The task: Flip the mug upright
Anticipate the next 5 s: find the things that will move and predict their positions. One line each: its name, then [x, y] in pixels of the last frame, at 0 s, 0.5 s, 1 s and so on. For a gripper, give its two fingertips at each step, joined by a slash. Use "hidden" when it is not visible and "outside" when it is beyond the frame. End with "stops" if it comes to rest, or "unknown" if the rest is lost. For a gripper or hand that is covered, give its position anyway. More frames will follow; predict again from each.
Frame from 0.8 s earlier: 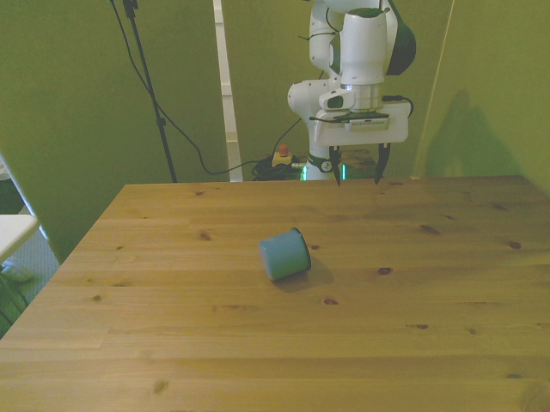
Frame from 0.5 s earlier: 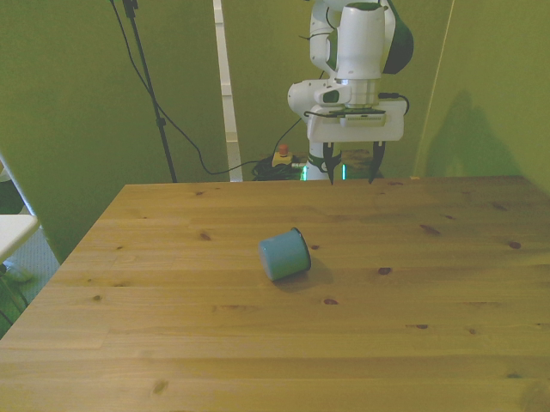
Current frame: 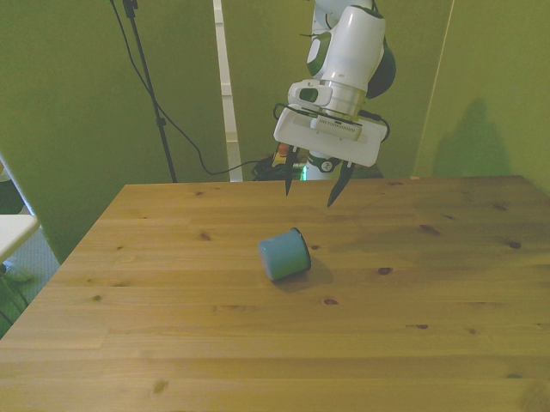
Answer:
blue enamel mug: [284, 255] [284, 255] [284, 255] [284, 255] [284, 255] [284, 255] [283, 254] [286, 242] [323, 235] [359, 239] [369, 242]
gripper: [290, 190]/[327, 199] [279, 208]/[315, 222] [280, 217]/[312, 239] [271, 221]/[299, 248] [263, 222]/[290, 251] [264, 233]/[281, 251] [267, 239]/[274, 248] [271, 229]/[272, 230] [295, 221]/[295, 221] [356, 239]/[356, 239] [344, 249]/[344, 249]

